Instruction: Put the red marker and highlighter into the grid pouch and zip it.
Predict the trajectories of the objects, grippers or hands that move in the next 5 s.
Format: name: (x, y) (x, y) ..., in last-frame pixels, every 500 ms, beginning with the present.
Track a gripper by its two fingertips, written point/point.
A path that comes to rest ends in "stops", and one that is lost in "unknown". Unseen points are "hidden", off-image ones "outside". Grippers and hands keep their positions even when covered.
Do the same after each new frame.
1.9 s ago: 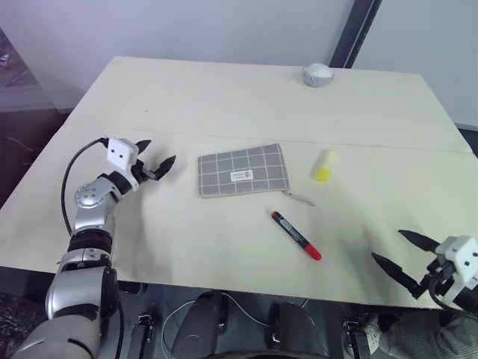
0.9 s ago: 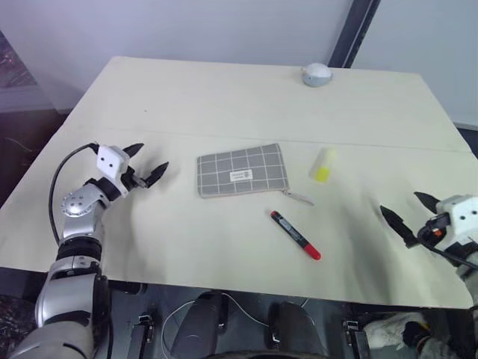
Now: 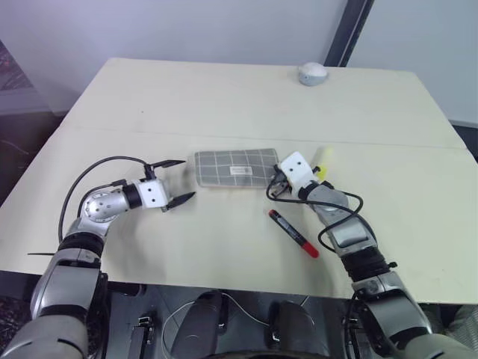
gray grid pouch: (238, 168) (239, 171) (235, 162) (238, 154) (240, 152) (238, 154) (242, 161) (243, 156) (240, 153) (235, 150) (232, 148)
yellow highlighter: (323, 164) (323, 164) hidden (320, 162) (319, 161) (316, 161) (313, 160) stops
red and black marker: (294, 234) (294, 234) (292, 233) (291, 233) (291, 232) (289, 232) hidden hidden (285, 230) stops
left gripper: (186, 161)/(196, 192) (207, 159)/(213, 191) (205, 166)/(205, 180) (206, 165)/(204, 171) (207, 164)/(205, 170) (207, 166)/(205, 174) (210, 167)/(209, 174) (211, 163)/(209, 171) (210, 161)/(208, 169) (205, 159)/(204, 167) (203, 157)/(202, 165)
right gripper: (271, 177)/(275, 166) (270, 179)/(273, 169) (268, 165)/(290, 149) (265, 174)/(292, 160) (259, 173)/(280, 165) (255, 170)/(263, 166) (213, 176)/(216, 172) (195, 196)/(204, 175) (231, 178)/(253, 151) (302, 154)/(334, 148) (300, 162)/(316, 153)

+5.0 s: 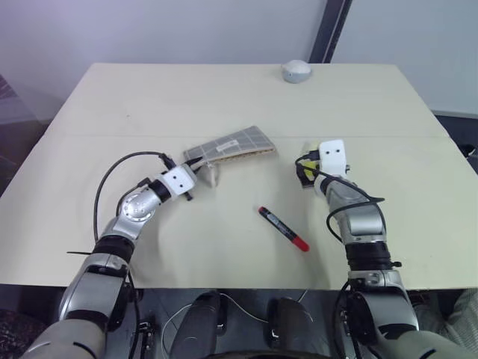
gray grid pouch: (232, 148) (232, 148) (236, 147) (245, 154) (251, 159) (248, 162) (244, 160) (244, 160) (251, 168) (257, 173) (262, 175)
yellow highlighter: (311, 159) (304, 147) (280, 166) (277, 170) (250, 172) (249, 165) hidden hidden hidden hidden hidden
red and black marker: (284, 229) (284, 229) (285, 229) (285, 230) (285, 230) (285, 230) (288, 230) (280, 216) (280, 191) hidden hidden
left gripper: (203, 157)/(202, 165) (202, 157)/(202, 165) (207, 155)/(207, 163) (216, 159)/(214, 168) (225, 171)/(222, 180) (221, 162)/(219, 170) (215, 158)/(213, 165) (215, 160)/(214, 167) (222, 164)/(220, 171) (233, 172)/(230, 180) (236, 177)/(233, 184)
right gripper: (300, 162)/(316, 153) (300, 155)/(311, 151) (283, 177)/(291, 166) (281, 179)/(288, 167) (258, 180)/(262, 167) (254, 189)/(272, 160) (276, 241)/(294, 213) (279, 226)/(287, 215) (280, 195)/(286, 188) (251, 183)/(257, 176) (264, 197)/(282, 172)

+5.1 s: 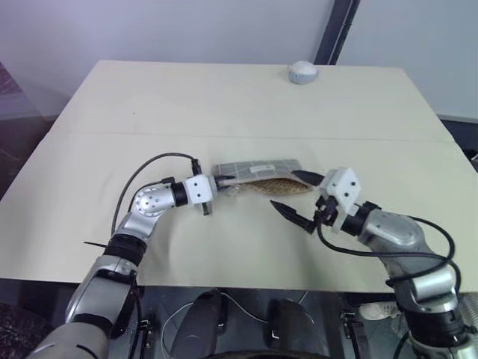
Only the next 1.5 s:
gray grid pouch: (263, 176) (279, 182) (278, 182) (271, 174)
left gripper: (236, 177)/(233, 185) (248, 179)/(245, 186) (248, 176)/(245, 184) (240, 176)/(237, 183)
right gripper: (270, 200)/(291, 172) (230, 195)/(258, 188) (239, 190)/(246, 186) (318, 196)/(321, 192)

